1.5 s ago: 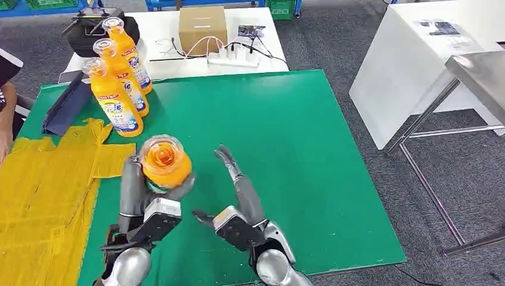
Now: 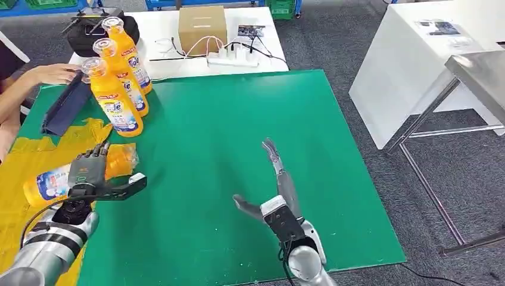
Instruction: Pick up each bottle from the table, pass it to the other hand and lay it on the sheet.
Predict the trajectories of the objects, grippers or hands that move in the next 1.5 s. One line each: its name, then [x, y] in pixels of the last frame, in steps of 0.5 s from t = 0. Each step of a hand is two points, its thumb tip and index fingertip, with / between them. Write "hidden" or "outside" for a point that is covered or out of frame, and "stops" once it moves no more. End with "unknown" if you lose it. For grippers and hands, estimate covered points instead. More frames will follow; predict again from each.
left robot hand: [108, 174]/[107, 143] [107, 169]/[95, 129] [160, 182]/[142, 135] [191, 215]/[176, 164]
right robot hand: [234, 197]/[267, 140] [236, 199]/[269, 142] [246, 202]/[280, 149] [258, 202]/[295, 154]

